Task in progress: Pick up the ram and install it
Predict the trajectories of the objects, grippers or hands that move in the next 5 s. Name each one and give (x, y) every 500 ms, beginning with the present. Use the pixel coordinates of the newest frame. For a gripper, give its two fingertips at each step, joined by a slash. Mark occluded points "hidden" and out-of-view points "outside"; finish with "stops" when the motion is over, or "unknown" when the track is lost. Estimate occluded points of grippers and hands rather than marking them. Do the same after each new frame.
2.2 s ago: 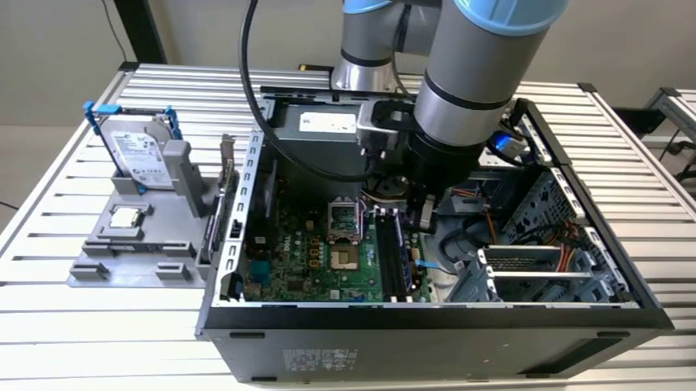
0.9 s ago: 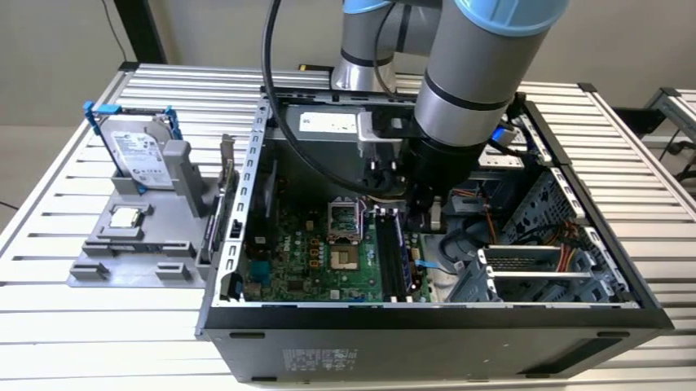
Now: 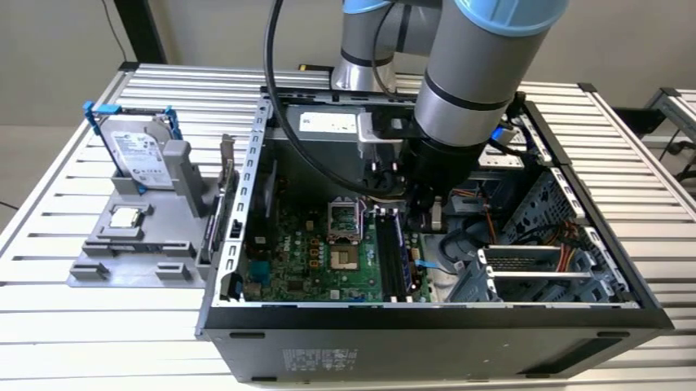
gripper: (409, 227)/(409, 227) (409, 229)/(409, 229) (407, 233)/(407, 233) (406, 237)/(406, 237) (405, 240)/(405, 240) (404, 243)/(404, 243) (403, 245)/(403, 245) (404, 242)/(404, 242) (408, 233)/(408, 233) (410, 226)/(410, 226) (412, 221)/(412, 221)

